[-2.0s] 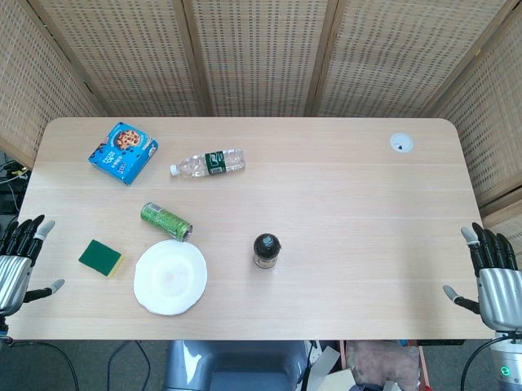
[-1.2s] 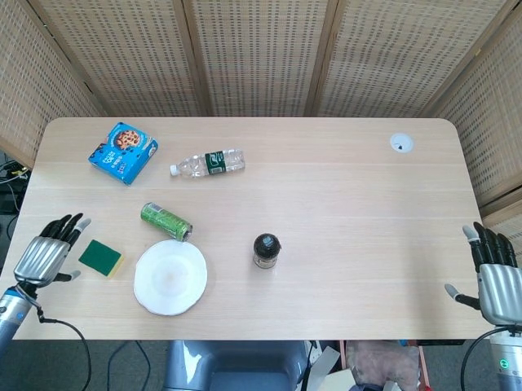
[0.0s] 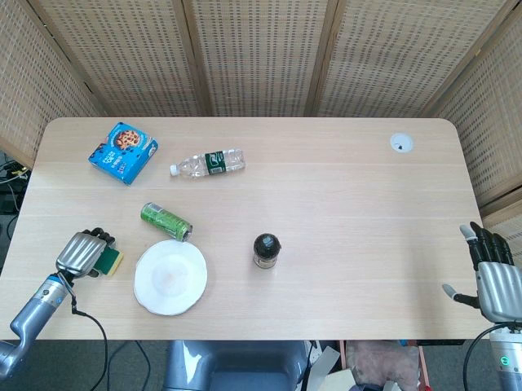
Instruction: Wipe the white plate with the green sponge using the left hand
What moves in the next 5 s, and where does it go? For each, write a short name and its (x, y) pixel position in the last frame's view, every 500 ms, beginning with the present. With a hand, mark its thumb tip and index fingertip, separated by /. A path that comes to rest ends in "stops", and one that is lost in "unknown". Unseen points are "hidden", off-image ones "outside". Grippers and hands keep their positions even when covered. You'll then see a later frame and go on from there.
green and yellow sponge: (102, 258) (139, 265) (160, 282) (179, 275) (184, 270) (174, 279) (166, 283) (189, 263) (193, 266) (184, 270) (179, 264)
white plate: (170, 277) (170, 277) (170, 277) (179, 270) (179, 270) (170, 275) (170, 275) (187, 263) (187, 263) (181, 272) (181, 273)
green drink can: (166, 222) (166, 222) (166, 222) (171, 214) (175, 206) stops
left robot hand: (101, 274)/(113, 244) (135, 281)/(151, 250) (155, 297)/(177, 270) (173, 289)/(196, 263) (179, 283)/(202, 258) (168, 293)/(193, 269) (160, 296)/(185, 272) (184, 277)/(208, 253) (187, 279)/(210, 255) (179, 283)/(205, 257) (174, 278)/(197, 252)
right robot hand: (444, 285)/(461, 226) (444, 286)/(462, 227) (447, 285)/(466, 226) stops

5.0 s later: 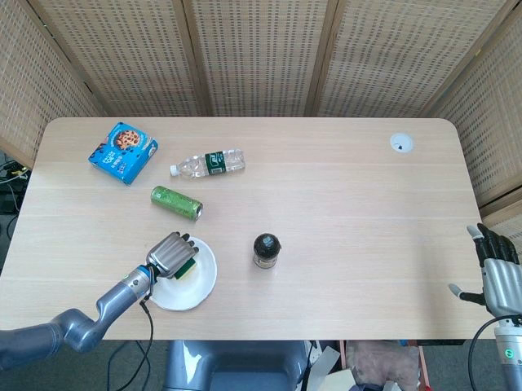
green and yellow sponge: (179, 264) (183, 274) (175, 266) (176, 266) (179, 268) (171, 257) (166, 266) (173, 266) (180, 258) (156, 238) (128, 232)
white plate: (181, 273) (176, 272) (172, 267) (174, 267) (175, 270) (169, 261) (169, 261) (174, 257) (192, 259) stops
left robot hand: (174, 278)/(197, 252) (179, 288)/(202, 261) (171, 279)/(194, 253) (172, 279)/(195, 253) (175, 282)/(197, 255) (167, 271)/(189, 244) (161, 279)/(183, 253) (168, 279)/(191, 253) (176, 272)/(197, 245) (154, 252)/(169, 224) (129, 246)/(140, 212)

